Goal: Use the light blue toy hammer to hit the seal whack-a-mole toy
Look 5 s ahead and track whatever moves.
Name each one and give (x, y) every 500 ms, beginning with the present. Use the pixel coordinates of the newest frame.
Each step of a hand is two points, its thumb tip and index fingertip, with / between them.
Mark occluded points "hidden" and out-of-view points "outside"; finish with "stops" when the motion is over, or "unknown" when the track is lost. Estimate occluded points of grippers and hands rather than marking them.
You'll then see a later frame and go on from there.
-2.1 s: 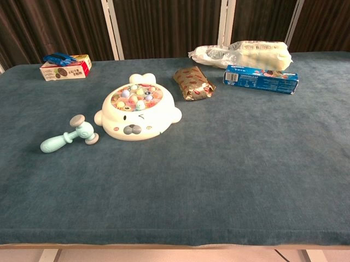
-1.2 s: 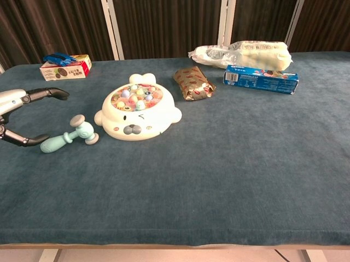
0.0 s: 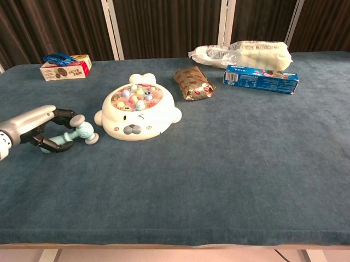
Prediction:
light blue toy hammer: (71, 136) (71, 136) (70, 137) (69, 135) (65, 124) (60, 109) (65, 90) (94, 75) (119, 74) (120, 79) (117, 85)
left robot hand: (74, 142)/(77, 123) (76, 140)/(78, 126) (78, 139)/(77, 128) (77, 137)/(74, 129) (73, 128)/(72, 118) (67, 114)/(67, 102) (73, 94)/(72, 81) (101, 77)/(101, 65) (126, 77)/(126, 66) (127, 81)/(126, 71) (125, 88)/(124, 78)

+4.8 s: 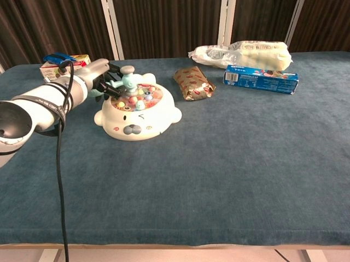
light blue toy hammer: (117, 85) (117, 87) (113, 84) (112, 82) (96, 82) (58, 97) (54, 123) (54, 129) (53, 132) (50, 132) (48, 134)
left robot hand: (125, 87)/(124, 77) (125, 90)/(124, 79) (121, 87)/(120, 77) (120, 84)/(119, 74) (104, 84)/(102, 73) (66, 100)/(65, 88) (60, 127)/(62, 115) (61, 134)/(61, 122) (59, 136)/(60, 124) (56, 138)/(58, 124) (59, 138)/(64, 119)

